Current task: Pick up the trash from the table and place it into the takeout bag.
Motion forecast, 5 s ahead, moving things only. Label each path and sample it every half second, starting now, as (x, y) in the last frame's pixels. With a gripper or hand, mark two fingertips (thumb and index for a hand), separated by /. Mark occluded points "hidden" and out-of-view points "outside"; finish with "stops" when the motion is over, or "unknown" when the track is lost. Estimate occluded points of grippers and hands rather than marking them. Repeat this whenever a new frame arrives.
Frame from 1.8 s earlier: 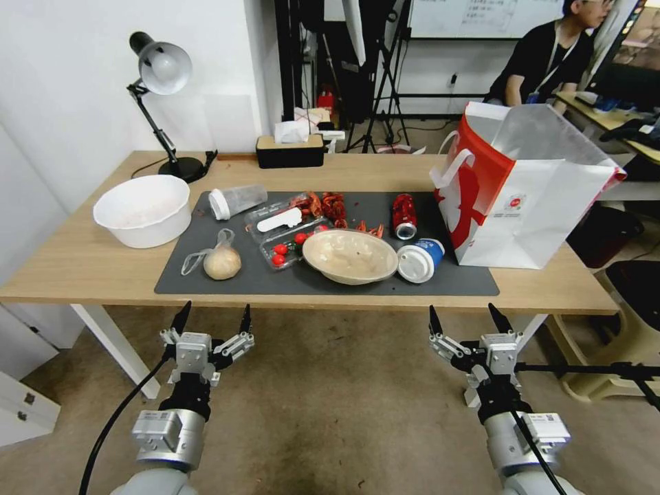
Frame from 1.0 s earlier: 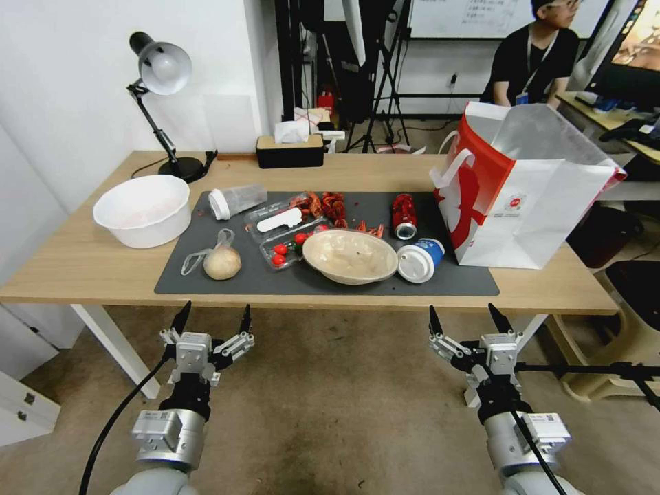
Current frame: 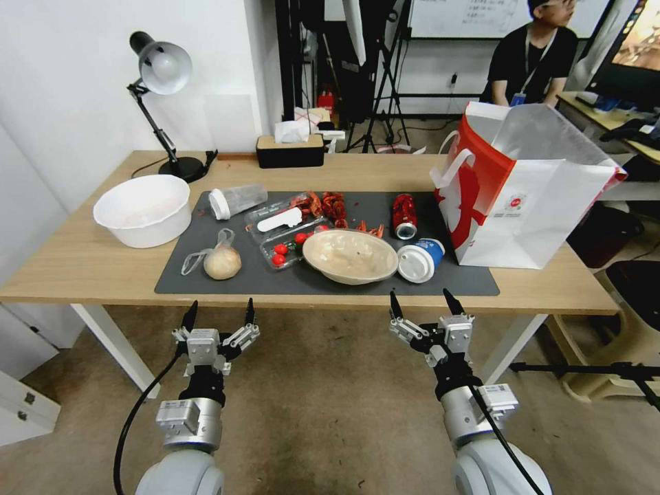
beige paper bowl: (350, 257) (350, 257) (350, 257) (350, 257) (350, 257) (350, 256) (345, 247) (459, 159) (557, 97) (603, 84) hidden
robot's left gripper: (199, 303)/(251, 300) (192, 306)/(245, 304) (187, 305)/(241, 303) (194, 306)/(246, 306) (193, 304)/(246, 304) (188, 304)/(241, 303) (184, 305)/(238, 303) (177, 302)/(233, 300) (179, 301)/(235, 300) (177, 299)/(233, 298) (174, 303)/(230, 303)
robot's right gripper: (443, 290)/(392, 293) (432, 282)/(400, 265) (410, 283)/(399, 250) (396, 289)/(387, 252) (384, 288)/(375, 252) (373, 277)/(370, 259) (375, 270)/(375, 270) (475, 186)/(475, 186) (608, 102)/(607, 102) outside (625, 135)/(593, 122)

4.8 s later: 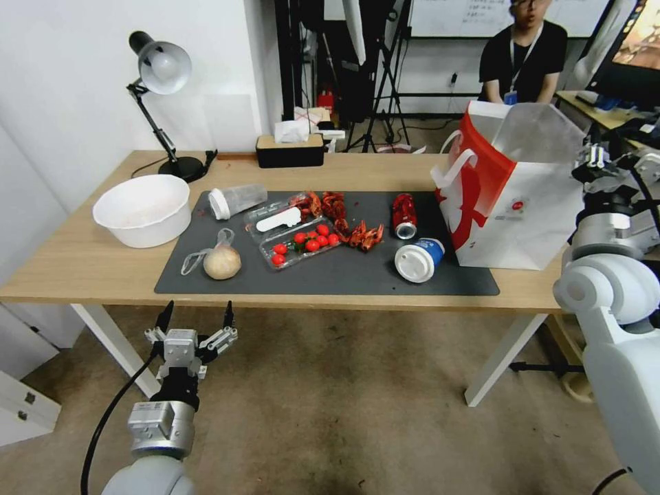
robot's left gripper: (174, 303)/(230, 302) (174, 300)/(230, 300) (173, 301)/(229, 301) (174, 305)/(229, 303) (179, 310)/(233, 309) (180, 311)/(233, 311) (179, 311)/(233, 310) (178, 314)/(232, 313) (174, 317)/(227, 315) (179, 318)/(231, 316) (181, 318)/(232, 316)
robot's right gripper: (620, 130)/(602, 123) (629, 133)/(579, 115) (575, 166)/(520, 153) (519, 279)/(463, 277) (489, 310)/(438, 308) (488, 310)/(437, 308) (487, 302)/(435, 296) (465, 264)/(416, 252) (447, 262)/(401, 250) stops

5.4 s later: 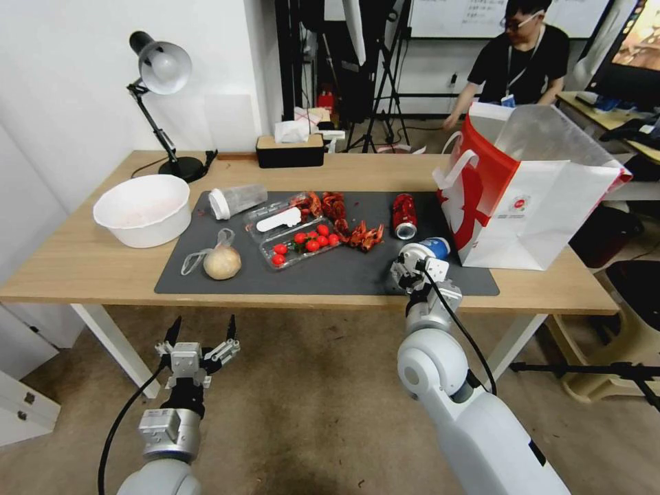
blue paper cup with white lid: (422, 257) (423, 230) (464, 172) (531, 94) hidden hidden hidden hidden hidden hidden hidden
human hand on the left: (451, 129)/(444, 131) (440, 142)/(433, 145) (426, 150)/(417, 152) (408, 154)/(400, 154) (410, 154)/(401, 154) stops
robot's right gripper: (435, 266)/(402, 255) (429, 252)/(400, 244) (454, 167)/(423, 162) (536, 104)/(502, 94) (561, 124)/(523, 111) (566, 139)/(515, 120) (561, 125)/(506, 111) (525, 184)/(468, 184) (509, 284)/(455, 284) (496, 317)/(445, 316) (493, 323)/(443, 323)

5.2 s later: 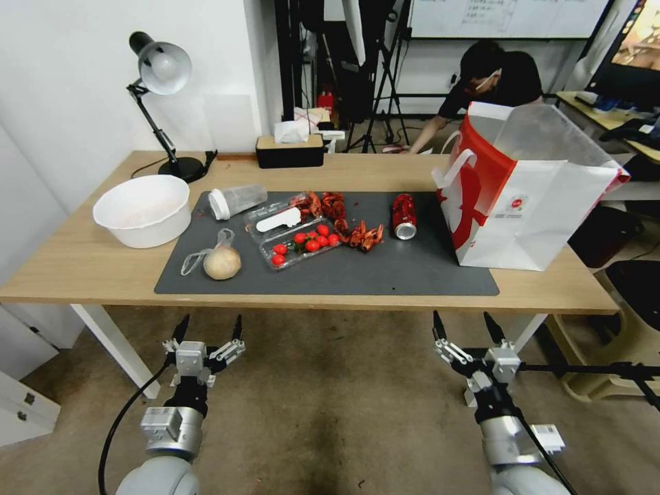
red soda can: (403, 217) (403, 217) (403, 217) (403, 217) (403, 217) (403, 217) (402, 216) (400, 215) (399, 213) (406, 156) (493, 90)
human hand on the left: (415, 154)/(406, 155) (463, 126)/(459, 129) (523, 92)/(524, 99) (543, 95)/(542, 102) (536, 95)/(534, 102) (531, 96)/(529, 103) (528, 97)/(526, 103) (526, 97)/(523, 104) (523, 98)/(520, 104) (524, 98)/(521, 104) outside
human hand on the right: outside outside (530, 98)/(528, 103) (548, 97)/(547, 103) outside outside outside outside outside outside outside
robot's right gripper: (490, 319)/(441, 319) (470, 269)/(422, 269) (440, 237)/(394, 239) (433, 223)/(388, 225) (435, 216)/(392, 215) (439, 216)/(398, 212) (430, 220)/(390, 217) (428, 229)/(400, 226) (421, 228)/(402, 226) (426, 181)/(405, 181) (517, 102)/(489, 100)

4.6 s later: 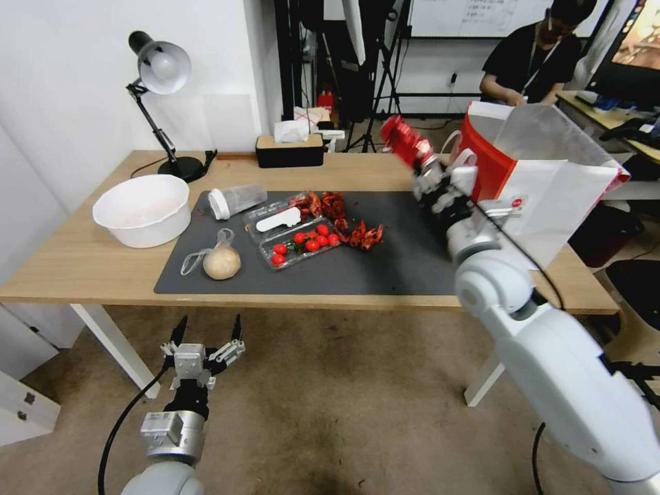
red soda can: (408, 143) (514, 76) hidden hidden hidden hidden hidden hidden hidden hidden hidden
human hand on the left: (524, 98)/(521, 104) outside outside (528, 95)/(526, 102) (521, 93)/(519, 101) (514, 91)/(512, 100) (507, 89)/(505, 99) (506, 90)/(503, 100) (498, 95)/(497, 103) (510, 84)/(514, 90) (529, 68)/(537, 73)
robot's left gripper: (188, 318)/(239, 316) (188, 319)/(238, 317) (189, 319)/(240, 318) (186, 317)/(237, 316) (189, 316)/(240, 315) (191, 317)/(241, 316) (191, 319)/(241, 318) (191, 318)/(242, 318) (192, 319)/(242, 319) (180, 287)/(229, 286) (190, 248)/(235, 254)
robot's right gripper: (438, 161)/(416, 162) (520, 100)/(492, 99) (569, 123)/(525, 115) (556, 133)/(498, 121) (523, 149)/(467, 141) (510, 211)/(454, 206) (491, 274)/(439, 270) (483, 299)/(433, 296) (476, 325)/(427, 322) (473, 325)/(424, 323) (469, 323)/(421, 322)

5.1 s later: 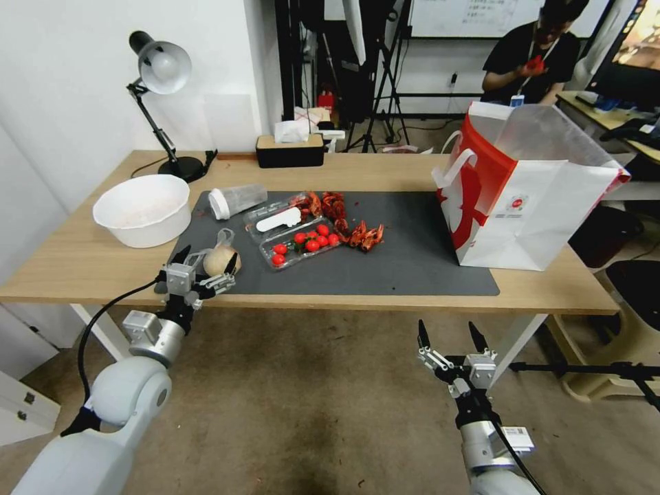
bun in clear plastic bag: (218, 259) (218, 259) (218, 259) (228, 237) (239, 214) (275, 181) (348, 131) (433, 108) (489, 93) (532, 108) (528, 118)
human hand on the left: (532, 65)/(541, 69) (521, 89)/(527, 95) (455, 109)/(448, 115) outside outside outside outside outside outside outside outside
robot's left gripper: (192, 248)/(236, 255) (191, 263)/(235, 268) (198, 265)/(235, 268) (211, 264)/(224, 265) (222, 241)/(222, 241) (263, 200)/(263, 200) (346, 141)/(346, 141) (430, 123)/(431, 123) (479, 104)/(480, 104) (518, 114)/(518, 114) (515, 120)/(515, 128)
robot's right gripper: (469, 324)/(421, 322) (470, 324)/(422, 323) (471, 324)/(423, 323) (472, 324)/(424, 322) (470, 324)/(423, 323) (469, 326)/(422, 324) (469, 331)/(421, 329) (469, 332)/(421, 329) (469, 336)/(421, 335) stops

